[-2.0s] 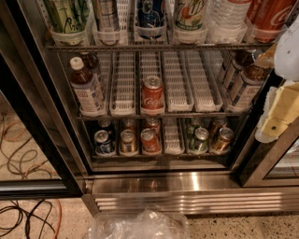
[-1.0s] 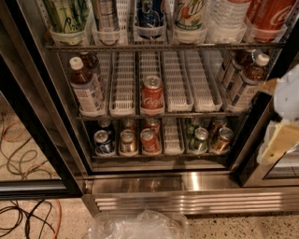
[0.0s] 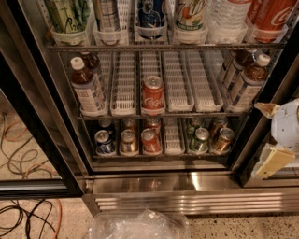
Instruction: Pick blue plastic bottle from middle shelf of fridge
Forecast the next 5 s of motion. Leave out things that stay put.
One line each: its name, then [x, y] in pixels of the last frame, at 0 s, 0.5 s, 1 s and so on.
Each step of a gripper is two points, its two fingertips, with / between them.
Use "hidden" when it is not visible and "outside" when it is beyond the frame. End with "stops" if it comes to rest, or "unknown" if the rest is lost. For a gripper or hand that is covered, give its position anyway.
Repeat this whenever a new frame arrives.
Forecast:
robot gripper with yellow fingers: [254, 176]/[255, 105] [250, 167]/[261, 105] [245, 153]/[264, 103] [238, 137]/[266, 100] [222, 138]/[257, 105] [200, 144]/[242, 111] [180, 142]/[227, 107] [185, 147]/[235, 119] [199, 149]/[254, 130] [208, 150]/[267, 135] [203, 153]/[264, 137]

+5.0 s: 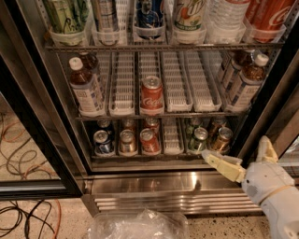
robot gripper with yellow fingers: [203, 153]/[264, 137] [195, 145]/[263, 126] [191, 142]/[261, 122] [187, 135]/[256, 118] [185, 129]/[254, 115] [186, 119]/[254, 115] [190, 116]/[259, 114] [192, 113]/[261, 111] [199, 105]/[266, 103] [203, 103]/[264, 101] [210, 97]/[254, 97]

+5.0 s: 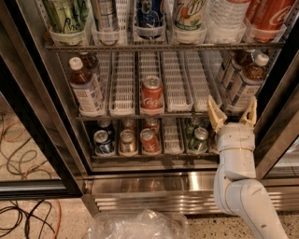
robot gripper with yellow fingers: [210, 97]/[254, 97] [206, 100]/[259, 99] [210, 97]/[257, 99] [210, 95]/[256, 100] [216, 90]/[256, 97] [222, 85]/[256, 93] [222, 83]/[257, 92] [225, 82]/[261, 94] [230, 80]/[262, 91] [233, 79]/[263, 89] [233, 78]/[264, 87]

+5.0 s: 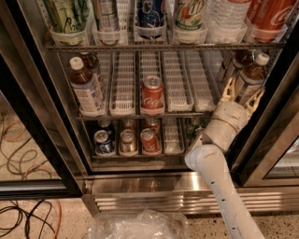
blue-labelled plastic tea bottle: [248, 84] [249, 84] [249, 84] [249, 83] [250, 81] [247, 85] [243, 89] [244, 87] [242, 82] [243, 86] [245, 86]
blue-labelled plastic tea bottle: [237, 70] [238, 71] [238, 70] [239, 71] [239, 71] [239, 71] [239, 71] [239, 71] [238, 70] [238, 70] [242, 75]
robot gripper with yellow fingers: [233, 78]/[264, 87] [234, 78]/[264, 88] [234, 78]/[263, 88] [234, 77]/[264, 87] [236, 74]/[267, 84] [233, 79]/[264, 86] [229, 84]/[261, 88] [229, 83]/[261, 86] [228, 78]/[260, 81] [228, 80]/[260, 83] [229, 78]/[263, 84]

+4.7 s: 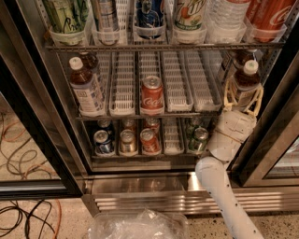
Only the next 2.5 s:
blue-labelled plastic tea bottle: [243, 90] [246, 85] [248, 88] [247, 97] [238, 114] [229, 130]
blue-labelled plastic tea bottle: [239, 71] [243, 77] [246, 82] [247, 84] stops
blue-labelled plastic tea bottle: [230, 62] [232, 66] [235, 69] [237, 72] stops
robot gripper with yellow fingers: [228, 81]/[261, 86] [229, 77]/[264, 83] [231, 81]/[268, 86] [229, 92]/[269, 95] [221, 109]/[260, 111] [212, 126]/[252, 126]

